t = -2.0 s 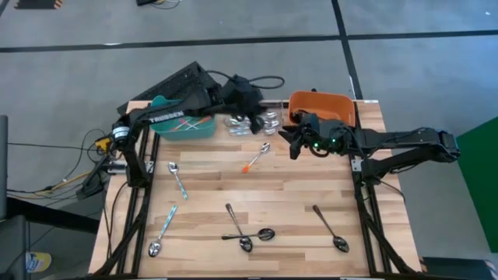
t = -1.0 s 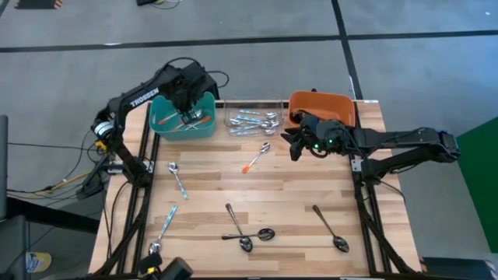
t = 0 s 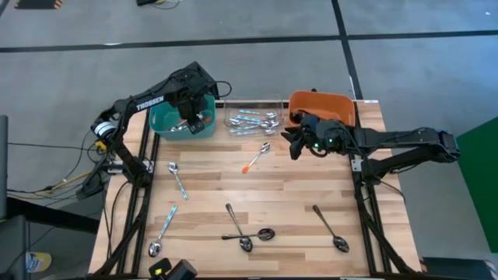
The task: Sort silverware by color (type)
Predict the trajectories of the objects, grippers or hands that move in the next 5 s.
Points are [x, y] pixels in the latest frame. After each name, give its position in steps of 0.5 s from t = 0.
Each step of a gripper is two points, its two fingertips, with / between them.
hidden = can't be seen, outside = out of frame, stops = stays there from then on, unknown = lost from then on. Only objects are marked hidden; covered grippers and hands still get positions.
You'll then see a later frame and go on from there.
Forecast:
robot's left gripper: [192, 121]/[194, 125] [207, 107]/[210, 114] [231, 144]/[231, 152] [239, 173]/[238, 182] [226, 194]/[224, 202] [228, 210]/[226, 219] [239, 220]/[238, 229] [239, 229]/[238, 238] [238, 234]/[237, 243] [239, 228]/[240, 234] [238, 235]/[238, 235]
robot's right gripper: [281, 134]/[284, 129] [281, 134]/[284, 129] [281, 134]/[285, 130] [281, 134]/[285, 130] [282, 134]/[286, 131] [287, 134]/[292, 131] [289, 138]/[294, 135] [291, 142]/[296, 139] stops

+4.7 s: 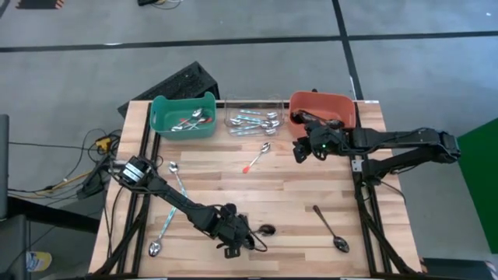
robot's left gripper: [238, 232]/[238, 234] [241, 236]/[241, 236] [244, 235]/[244, 235] [241, 234]/[241, 234] [240, 234]/[240, 234] [240, 235]/[240, 235] [239, 231]/[239, 233] [238, 232]/[238, 234] [239, 235]/[239, 235] [247, 234]/[247, 234] [247, 230]/[247, 230]
robot's right gripper: [292, 143]/[296, 140] [292, 144]/[297, 141] [292, 146]/[297, 142] [292, 146]/[297, 142] [292, 146]/[297, 142] [292, 146]/[297, 142] [292, 146]/[297, 142] [292, 146]/[297, 142] [293, 147]/[298, 143] [293, 158]/[297, 153] [301, 176]/[302, 171]

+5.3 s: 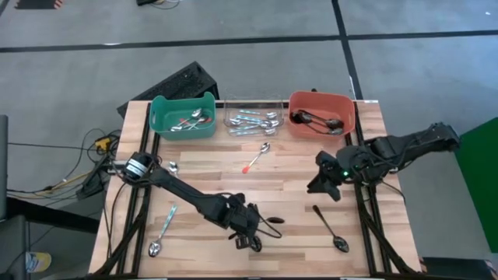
black spoon: [259, 221] [259, 222] [259, 222] [259, 222] [259, 222] [259, 222] [259, 222] [260, 221] [266, 214] [273, 191] [275, 150]
robot's left gripper: [251, 224]/[251, 224] [250, 224]/[250, 224] [250, 224]/[250, 224] [250, 224]/[250, 224] [251, 224]/[251, 224] [252, 225]/[252, 225] [251, 225]/[251, 225] [254, 224]/[254, 224] [258, 221]/[258, 221] [264, 200]/[264, 202] [259, 148]/[261, 155]
robot's right gripper: [307, 193]/[307, 188] [307, 195]/[307, 190] [300, 214]/[299, 207] [296, 229]/[295, 223] [287, 230]/[286, 223] [281, 228]/[281, 221] [280, 227]/[280, 220] [277, 223]/[277, 220] [280, 220]/[280, 220] [290, 193]/[290, 192] [290, 160]/[290, 160]

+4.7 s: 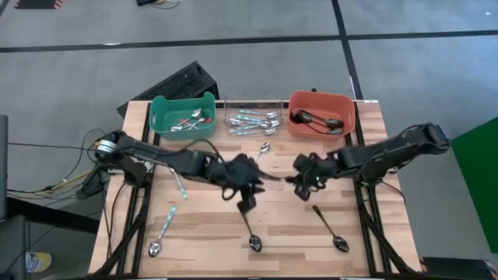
black spoon: [275, 178] [275, 131] [270, 113] [263, 114] [262, 113] [261, 113] [285, 107] [310, 102] [318, 112] [317, 119] [316, 120]
robot's left gripper: [264, 184]/[265, 189] [252, 125]/[256, 131] [260, 102]/[264, 108] [261, 97]/[263, 103] [261, 101]/[261, 101] [261, 103]/[262, 105] [255, 96]/[257, 103] [235, 94]/[238, 101] [227, 93]/[231, 100] [224, 97]/[228, 103] [223, 98]/[228, 104]
robot's right gripper: [292, 182]/[292, 182] [287, 143]/[287, 143] [278, 121]/[279, 121] [266, 130]/[266, 130] [266, 125]/[266, 124] [266, 124]/[266, 124] [274, 117]/[275, 116] [317, 114]/[318, 114] [331, 124]/[332, 123] [325, 126]/[326, 126] [324, 130]/[327, 128]

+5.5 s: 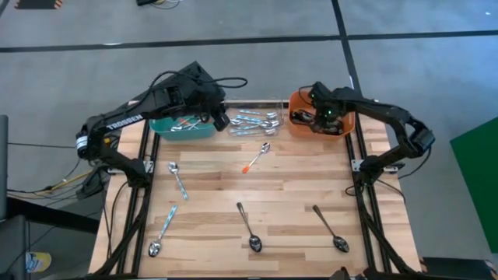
orange-handled spoon: [257, 157] [257, 157] [257, 157] [257, 157] [256, 157] [255, 156] [254, 156] [253, 159] [244, 146] [232, 127] [213, 124]
robot's left gripper: [225, 100]/[229, 107] [241, 123]/[246, 130] [256, 143]/[260, 150] [256, 150]/[260, 156] [255, 151]/[260, 157] [254, 154]/[259, 160] [256, 158]/[256, 158] [256, 158]/[256, 158] [254, 154]/[254, 154] [240, 128]/[240, 128] [199, 102]/[199, 102]
robot's right gripper: [320, 123]/[327, 119] [323, 122]/[330, 118] [325, 129]/[333, 125] [320, 134]/[328, 130] [319, 136]/[327, 132] stops

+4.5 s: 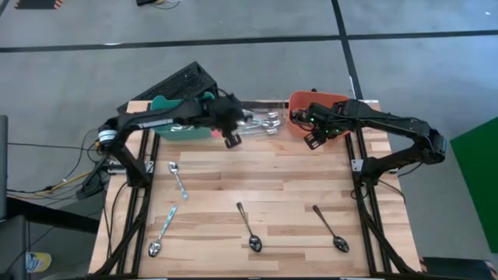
orange-handled spoon: [231, 126] [212, 124] [192, 121] [185, 121] stops
robot's left gripper: [237, 125]/[237, 125] [198, 102]/[198, 102] [187, 112]/[187, 112] [189, 118]/[190, 119] [188, 116]/[190, 119] [200, 103]/[202, 107] [218, 123]/[219, 128] [220, 128]/[221, 133] stops
robot's right gripper: [317, 138]/[325, 133] [315, 137]/[323, 132] [315, 137]/[322, 132] [314, 137]/[322, 132] [314, 137]/[322, 132] [309, 144]/[316, 139] [314, 175]/[321, 170] [327, 200]/[335, 194] [327, 229]/[334, 221] [329, 234]/[337, 228] [329, 231]/[337, 226]

